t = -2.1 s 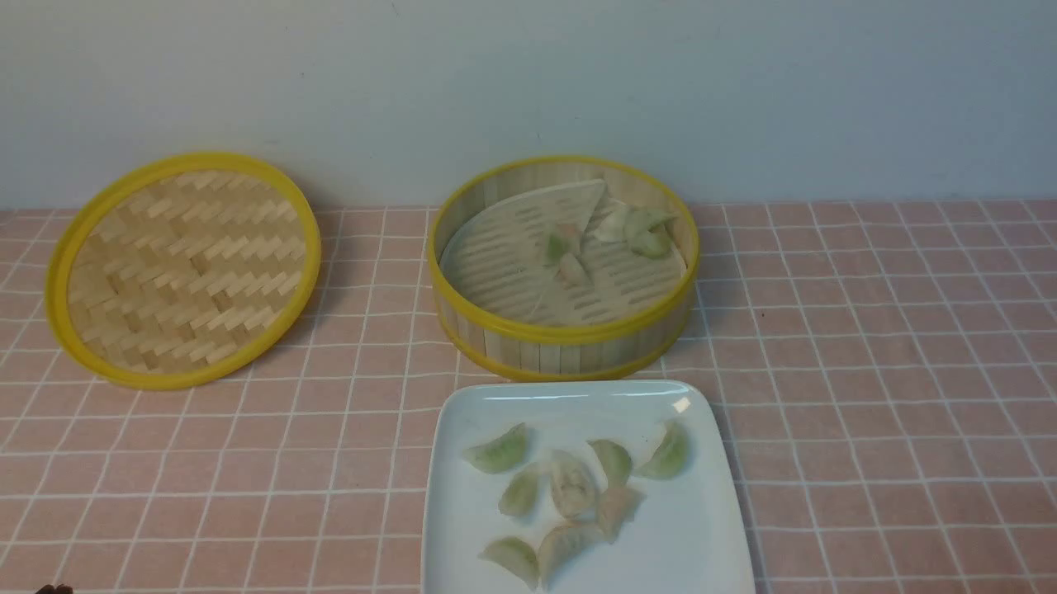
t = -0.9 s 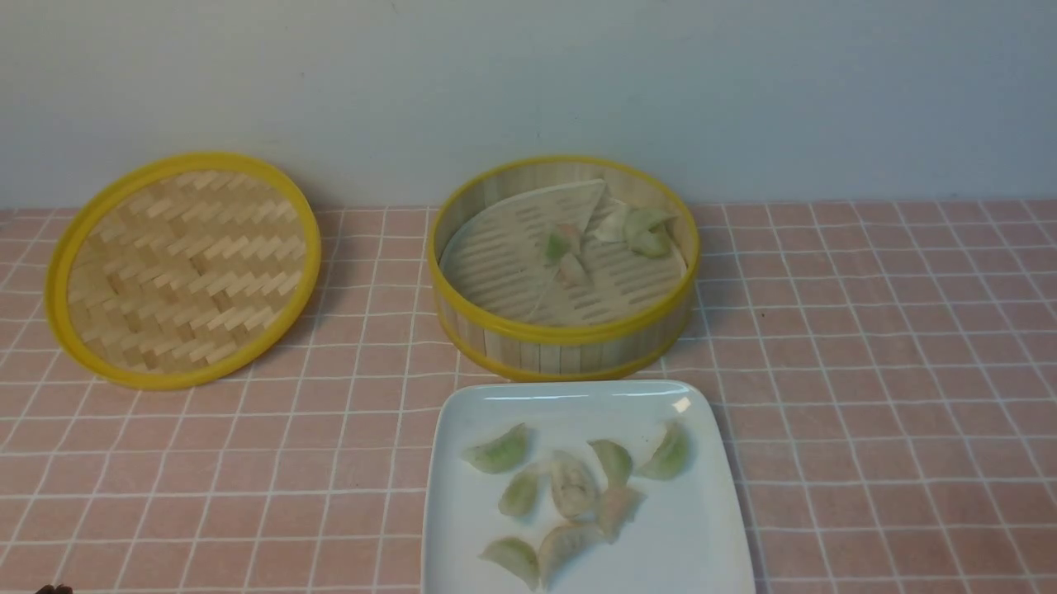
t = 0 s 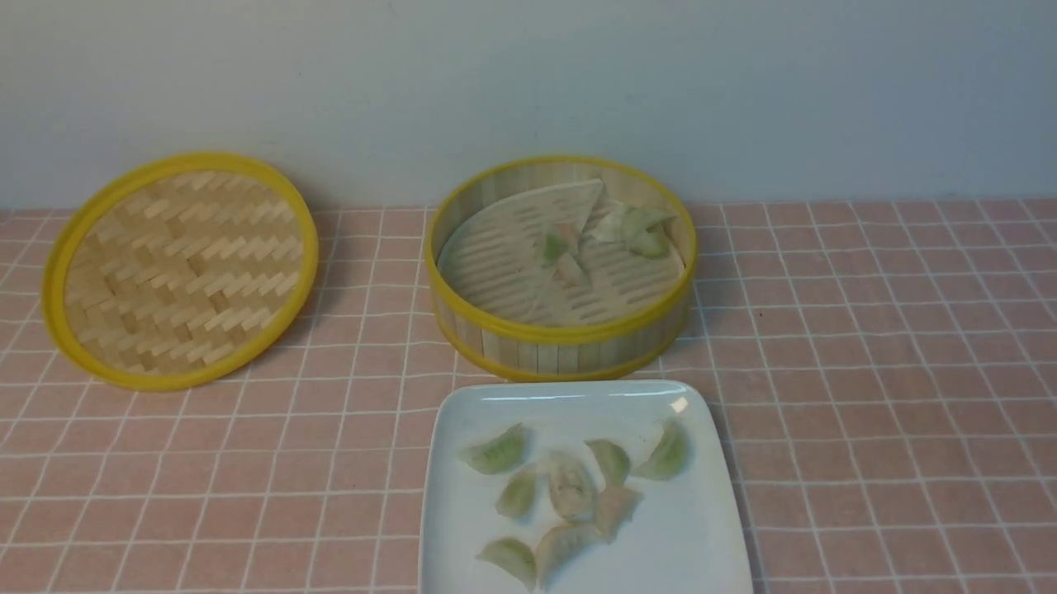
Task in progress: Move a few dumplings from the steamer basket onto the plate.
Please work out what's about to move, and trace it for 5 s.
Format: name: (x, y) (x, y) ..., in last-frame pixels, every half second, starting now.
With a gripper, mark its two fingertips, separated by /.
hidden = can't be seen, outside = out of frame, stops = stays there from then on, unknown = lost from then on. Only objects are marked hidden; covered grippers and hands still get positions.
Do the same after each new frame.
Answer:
pale pinkish dumpling: (571, 269) (571, 269) (571, 270) (571, 272) (608, 296) (670, 337) hidden hidden (682, 525) stops
robot's left gripper: outside (84, 384)/(84, 384) (160, 395)/(160, 395) (134, 405)/(134, 405) (139, 385)/(139, 385) (396, 252)/(396, 252) (535, 227)/(545, 231) (536, 225)/(575, 241) (541, 255)/(566, 270) (537, 213)/(537, 213) (562, 202)/(564, 203)
robot's right gripper: outside (940, 233)/(940, 233) (669, 191)/(676, 190) (566, 264)/(602, 247) (585, 260)/(600, 251) (672, 290)/(690, 280) (714, 550)/(732, 538) (666, 566)/(713, 532) (671, 463)/(719, 424) (756, 369)/(804, 331) (827, 305)/(882, 284)

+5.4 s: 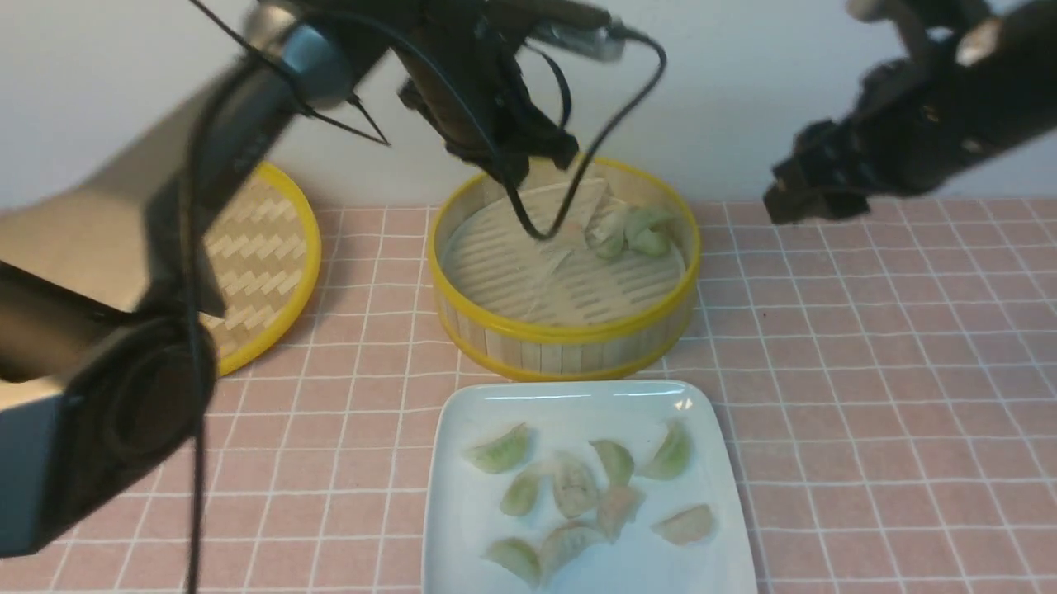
green dumpling: (644, 223) (643, 217) (641, 202) (639, 186) (621, 304) (577, 429) (552, 442) stops
robot's left gripper: (521, 183)/(523, 184) (425, 240)/(428, 241) (328, 318)/(332, 320) (324, 290)/(327, 292) (326, 278)/(329, 280) (329, 272)/(332, 274) (322, 290)/(325, 292) (313, 313)/(316, 314) stops
robot's right gripper: (789, 212)/(832, 199) (656, 210)/(684, 194) (635, 243)/(656, 225) (647, 192)/(654, 188) (617, 242)/(625, 238) (553, 386)/(579, 373) (602, 173)/(643, 157) (631, 238)/(662, 213) (637, 245)/(660, 223) (659, 204)/(662, 202) (654, 187)/(659, 184)

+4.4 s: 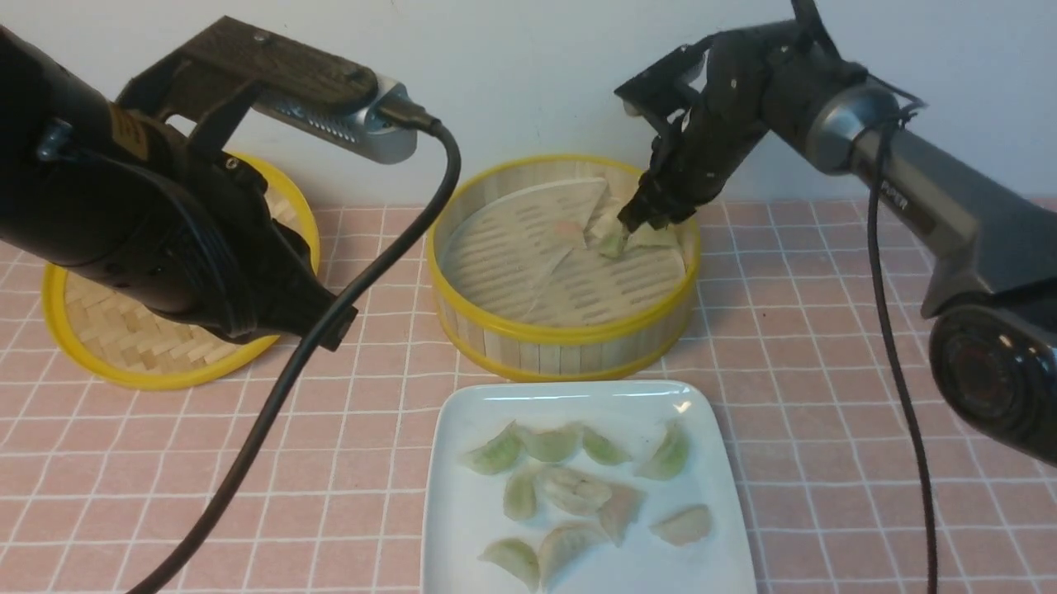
green dumpling: (652, 238) (652, 238) hidden hidden hidden (659, 239) hidden (649, 162) (656, 482) (633, 579) (627, 577)
robot's left gripper: (313, 313)/(316, 315) (312, 313)/(316, 315) (301, 310)/(305, 312) (292, 319)/(295, 320) (288, 327)/(291, 329) (281, 340)/(285, 342) (280, 342)/(283, 344) (277, 347)/(280, 349) (273, 366)/(276, 368) (295, 354)/(298, 356) (265, 343)/(268, 345)
robot's right gripper: (654, 218)/(662, 212) (657, 170)/(659, 169) (631, 245)/(661, 216) (645, 199)/(649, 196) (635, 188)/(641, 183) (631, 227)/(662, 196) (641, 244)/(658, 226) (624, 151)/(645, 138) (620, 456)/(644, 443) (608, 584)/(660, 551) (837, 280)/(844, 277)

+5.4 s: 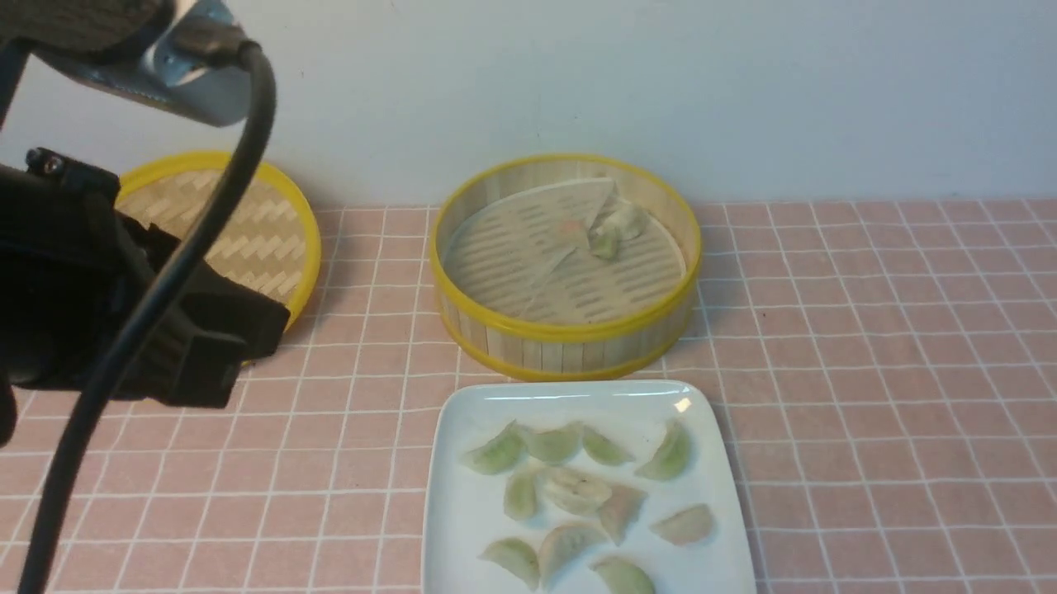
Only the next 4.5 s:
robot's left gripper: (267, 324)/(271, 326) (137, 396)/(137, 396) (74, 533)/(74, 533) (31, 496)/(32, 496) outside stops

